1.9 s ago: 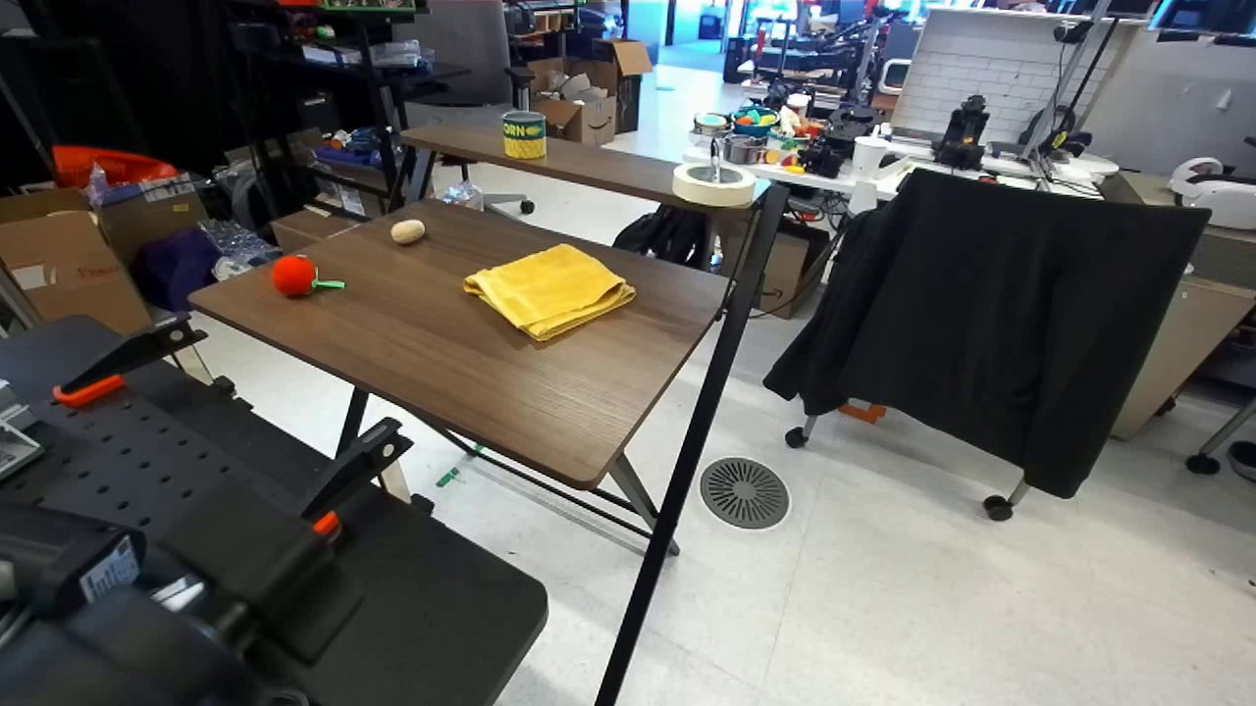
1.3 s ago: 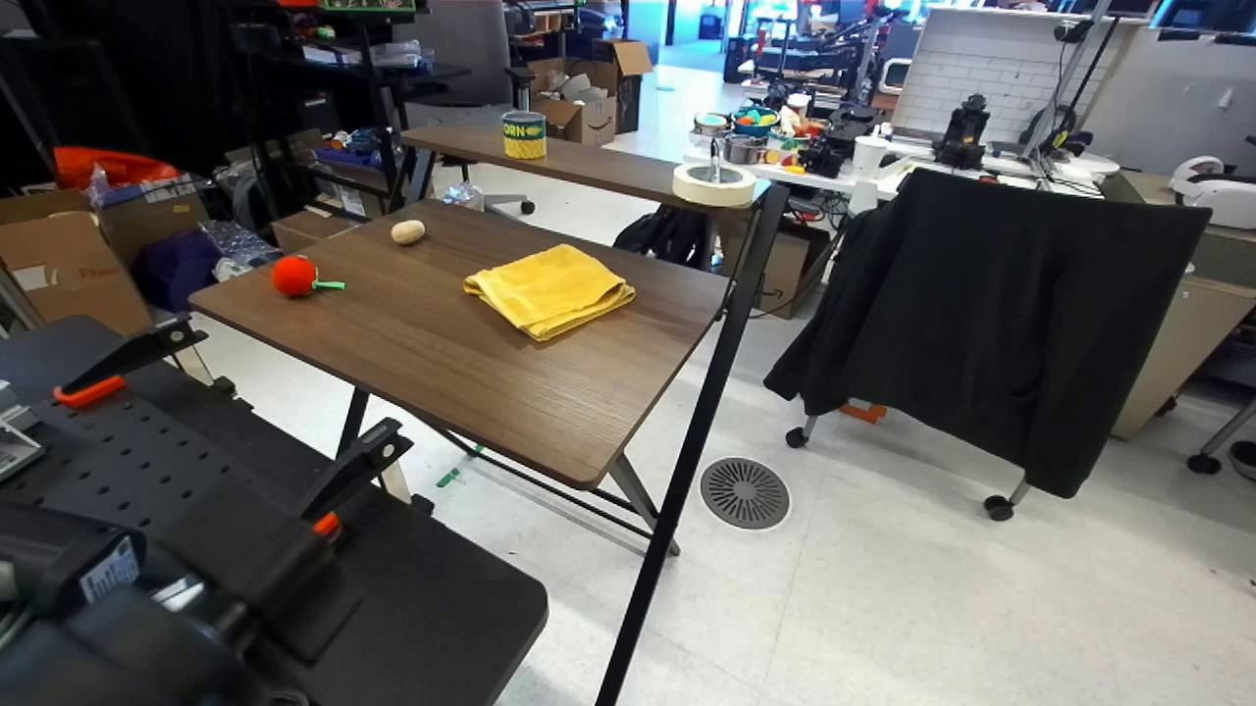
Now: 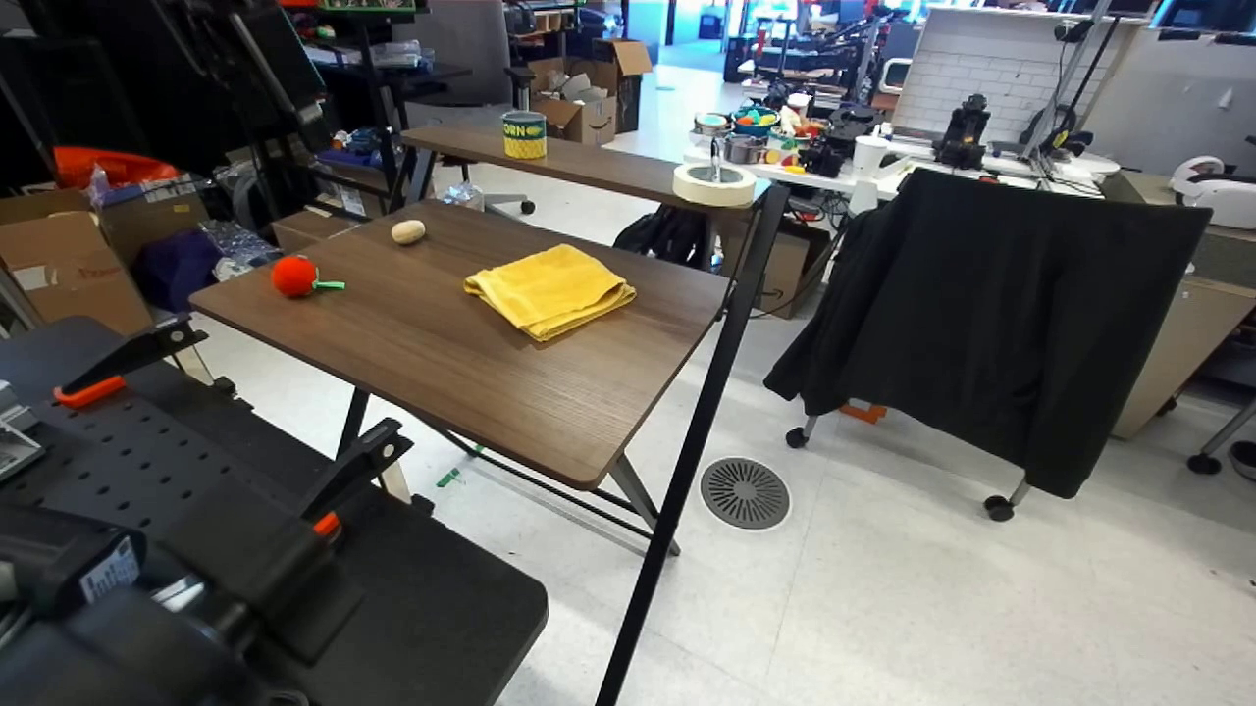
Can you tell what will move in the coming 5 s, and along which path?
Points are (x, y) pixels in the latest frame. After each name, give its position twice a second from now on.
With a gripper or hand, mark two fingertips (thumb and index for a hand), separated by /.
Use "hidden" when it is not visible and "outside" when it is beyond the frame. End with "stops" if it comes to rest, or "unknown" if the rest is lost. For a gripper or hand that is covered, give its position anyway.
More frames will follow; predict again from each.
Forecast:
red plush tomato: (294, 277) (294, 277) (294, 277) (294, 277) (294, 277) (293, 277) (288, 277) (321, 256) (401, 234) (476, 279) (506, 351)
gripper: (324, 145)/(271, 123) (348, 205)/(295, 191) (327, 229)/(274, 212) (325, 241)/(271, 227) (330, 259)/(278, 246) (335, 282)/(289, 272) (320, 280)/(299, 275) (329, 253)/(329, 253) (414, 196)/(414, 195) (510, 243)/(510, 243) (527, 337)/(527, 336)

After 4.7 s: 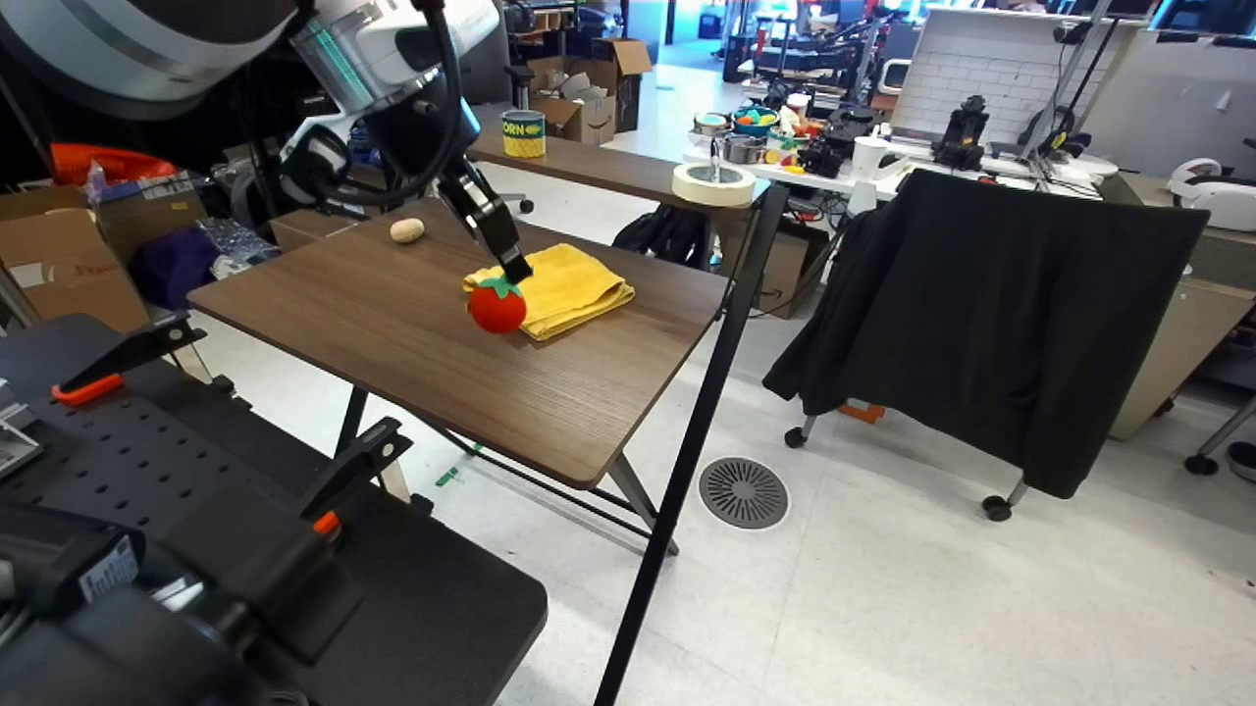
red plush tomato: (496, 306) (511, 374) (526, 372) (530, 371) (543, 364) (571, 348) stops
gripper: (522, 274)/(521, 274) (536, 351)/(536, 350) (559, 341)/(559, 340) (555, 351)/(555, 345) (555, 334)/(547, 305) (529, 234)/(511, 197) (535, 218)/(517, 185) (537, 245)/(520, 212) (582, 281)/(566, 251) (585, 277)/(569, 248) (537, 285)/(513, 254)

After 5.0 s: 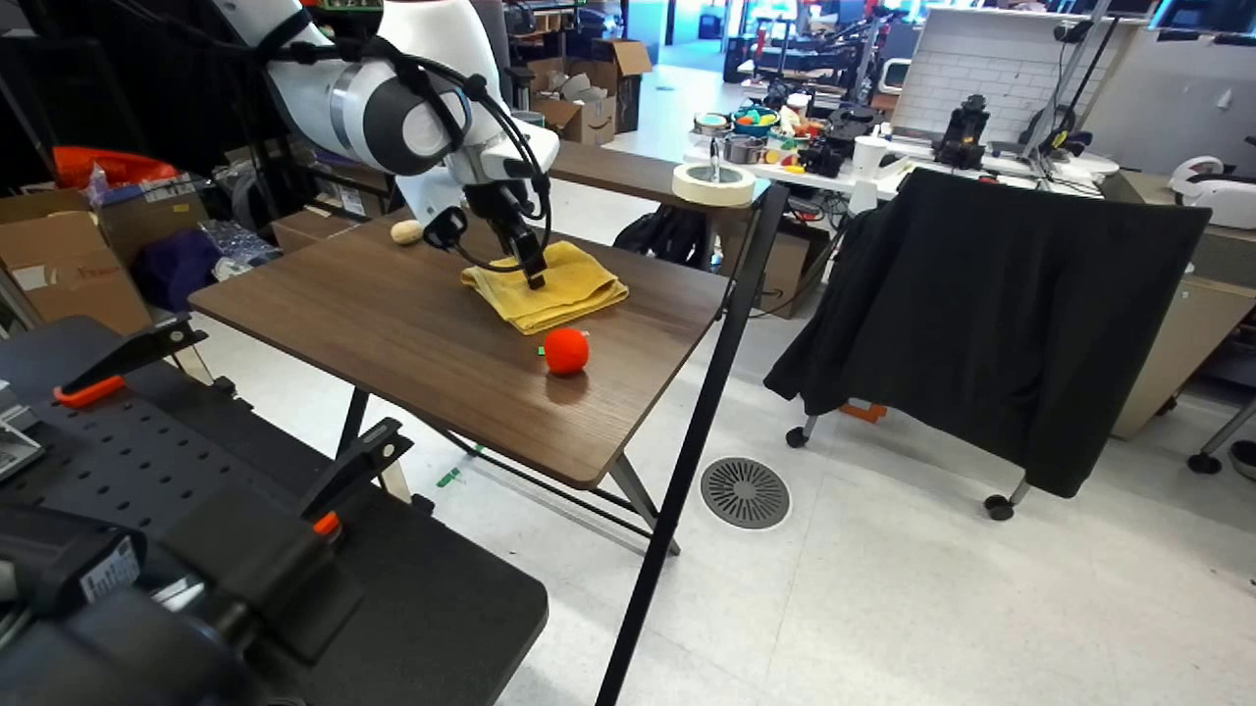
red plush tomato: (565, 351) (565, 351) (565, 351) (570, 355) (581, 385) stops
folded yellow cloth: (544, 286) (549, 288) (514, 290) (600, 311) (640, 317) (567, 269) (514, 253) (577, 282) (538, 280) (415, 279) (437, 321)
human hand: outside outside outside outside outside outside outside outside (1105, 192)/(1095, 180) (930, 181)/(911, 175) (905, 184)/(890, 178)
gripper: (537, 285)/(513, 254) (545, 298)/(523, 268) (511, 318)/(488, 288) (591, 341)/(579, 307) (634, 343)/(630, 305) (556, 291)/(545, 257) (508, 272)/(490, 241) (578, 305)/(560, 275) (538, 305)/(510, 281) (422, 301)/(382, 280) (448, 350)/(409, 325)

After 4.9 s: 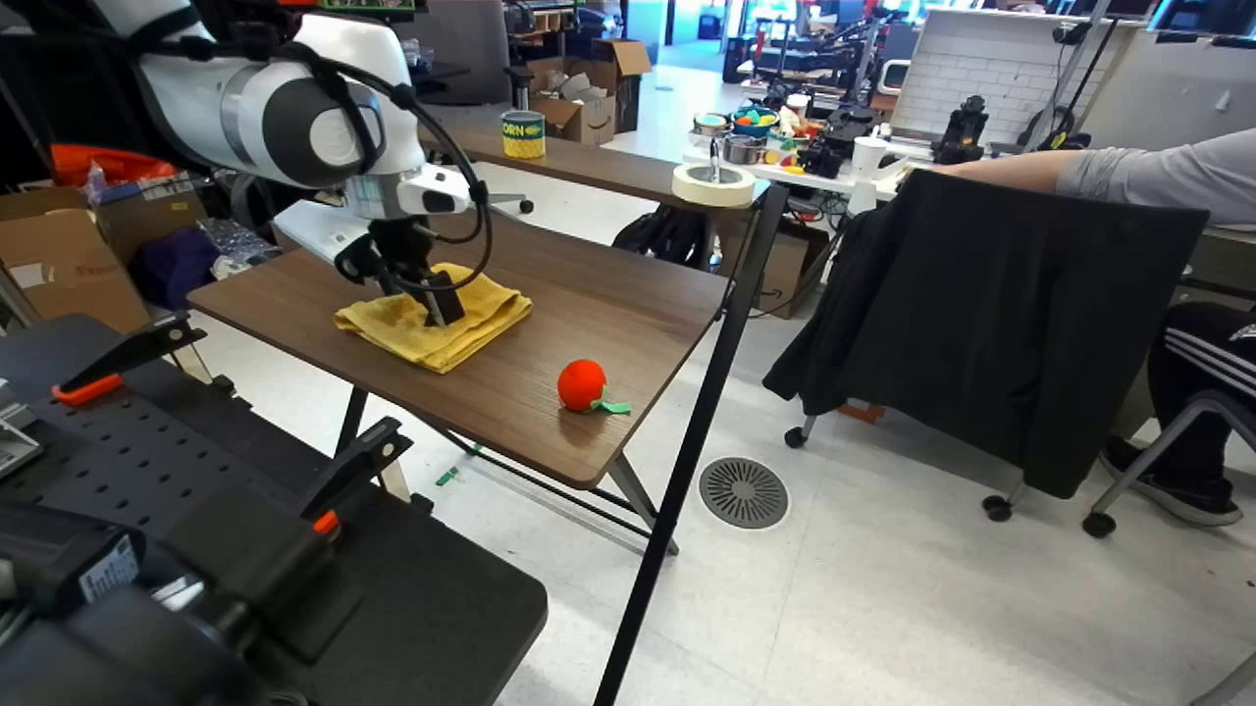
folded yellow cloth: (434, 316) (458, 357) (398, 320) (298, 280) (312, 278) (426, 303) (436, 313) (334, 305) (358, 316) (462, 348) (483, 318)
human hand: (905, 184)/(889, 178) (908, 179)/(896, 172) (1038, 129)/(1023, 137) outside outside outside outside outside outside outside outside
gripper: (439, 339)/(400, 315) (470, 393)/(436, 363) (406, 350)/(365, 324) (311, 307)/(258, 287) (325, 303)/(274, 284) (436, 332)/(398, 309) (453, 340)/(411, 320) (355, 327)/(300, 318) (359, 342)/(301, 329) (487, 382)/(443, 356) (488, 345)/(449, 318)

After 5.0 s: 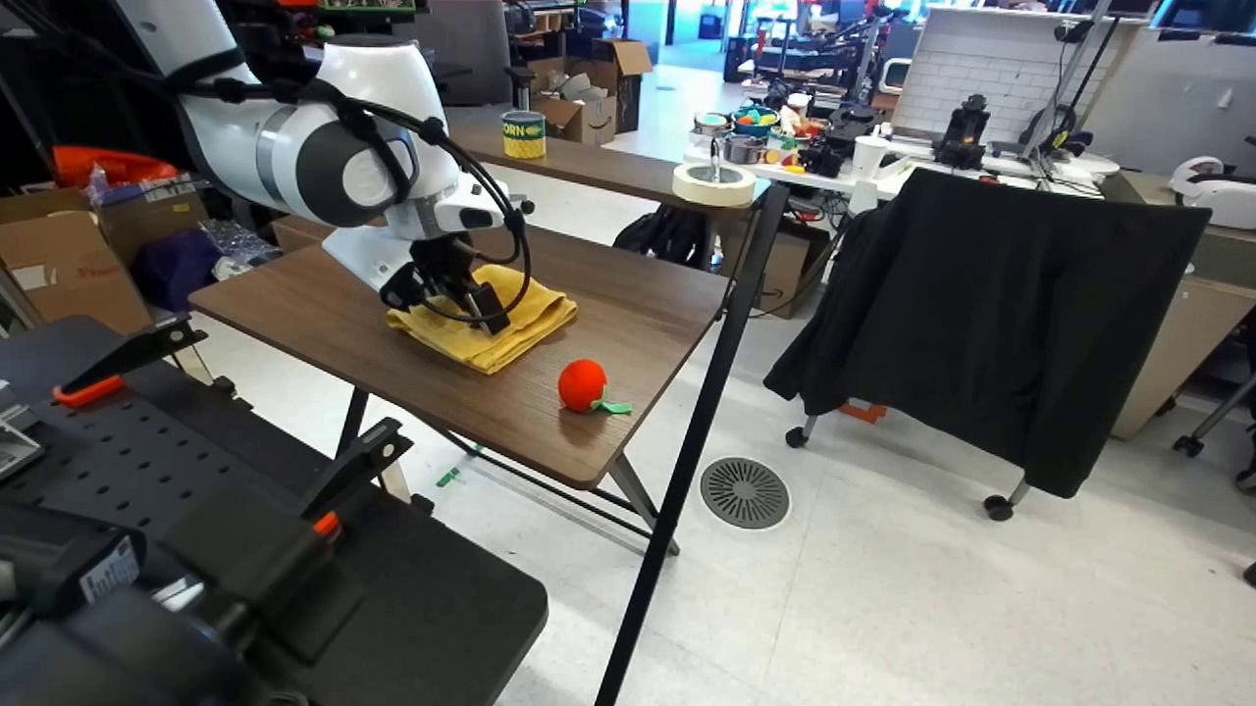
folded yellow cloth: (483, 318) (591, 297) (657, 305) (567, 259) (542, 248) (592, 284) (534, 285) (452, 282) (468, 308) (466, 323) (393, 306)
gripper: (488, 345)/(449, 318) (585, 320)/(558, 287) (663, 327)/(646, 286) (565, 272)/(545, 235) (525, 259)/(504, 222) (617, 312)/(598, 273) (542, 305)/(516, 271) (430, 299)/(394, 268) (473, 329)/(439, 296) (474, 352)/(440, 319) (402, 334)/(356, 309)

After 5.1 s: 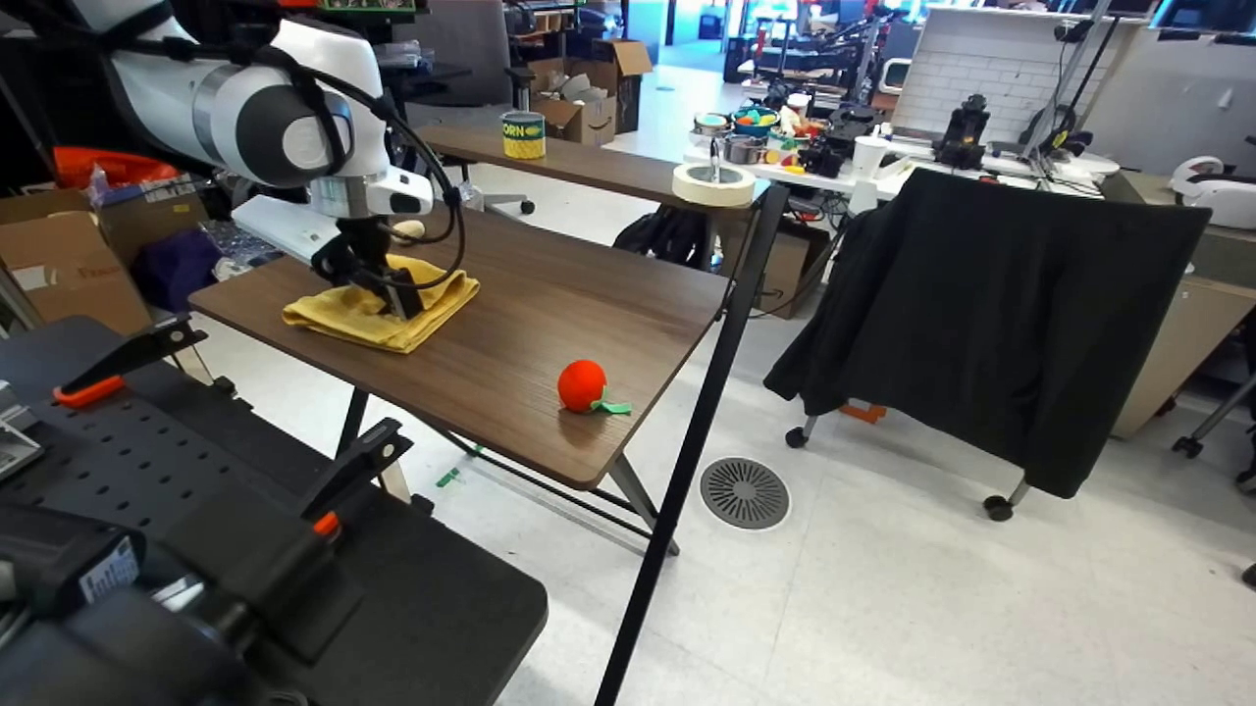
folded yellow cloth: (383, 304) (415, 311) (447, 318) (474, 321) (481, 306) stops
beige toy potato: (406, 231) hidden hidden hidden (406, 231) (406, 231) (406, 231) (401, 228) (404, 219) (494, 200) (591, 224)
gripper: (395, 333)/(348, 309) (404, 338)/(360, 313) (466, 358)/(431, 330) (476, 337)/(441, 308) (463, 260)/(423, 232) (430, 236)/(389, 206) (426, 254)/(387, 226) (414, 242)/(378, 218) (408, 230)/(394, 221) (478, 195)/(473, 191) (601, 229)/(596, 224)

